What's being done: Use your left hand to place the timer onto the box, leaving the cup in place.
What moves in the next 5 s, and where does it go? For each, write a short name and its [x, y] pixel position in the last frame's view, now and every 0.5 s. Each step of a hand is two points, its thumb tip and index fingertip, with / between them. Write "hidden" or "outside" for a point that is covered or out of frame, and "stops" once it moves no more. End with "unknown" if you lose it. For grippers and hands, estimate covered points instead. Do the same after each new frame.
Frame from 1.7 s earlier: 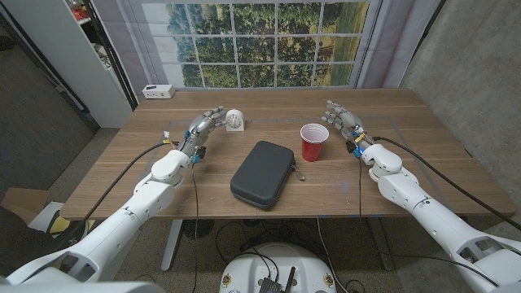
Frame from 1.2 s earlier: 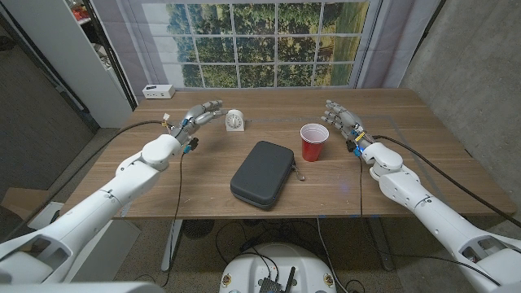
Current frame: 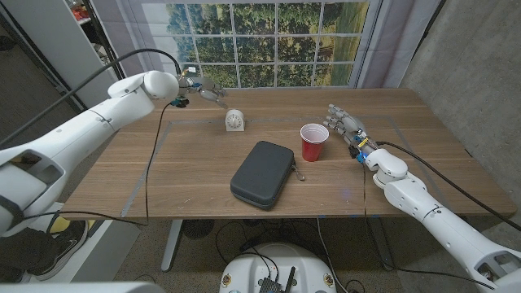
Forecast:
white timer: [235, 120] [235, 120] [235, 120] [235, 120] [235, 120] [235, 120] [235, 120] [234, 119] [233, 118] [237, 104] [242, 96]
left robot hand: [226, 107]/[225, 93] [227, 105]/[227, 93] [230, 107]/[233, 97] [232, 113]/[237, 104] [232, 118]/[237, 109] [233, 119]/[237, 110] [233, 119]/[237, 111] [232, 117]/[236, 110] [230, 116]/[235, 108] [234, 101]/[240, 92] [239, 94]/[246, 84]
right robot hand: [324, 123]/[330, 105] [325, 126]/[330, 108] [327, 127]/[331, 110] [328, 130]/[331, 112] stops

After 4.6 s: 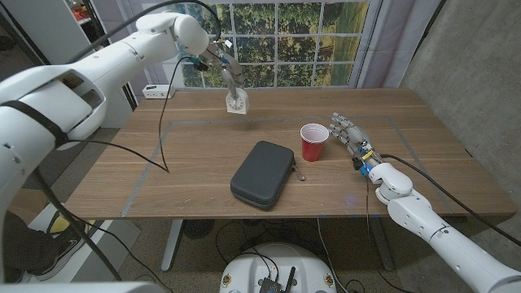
white timer: [238, 101] [243, 95] [250, 94] [257, 101] [265, 113] [270, 125] [271, 136] [270, 145] [268, 151] stops
left robot hand: [235, 98]/[241, 89] [240, 92]/[247, 83] [245, 91]/[254, 81] [252, 97]/[261, 87] [260, 109]/[270, 98] [265, 121]/[275, 111] [266, 133]/[277, 123] [264, 141]/[276, 132] [264, 147]/[275, 138] stops

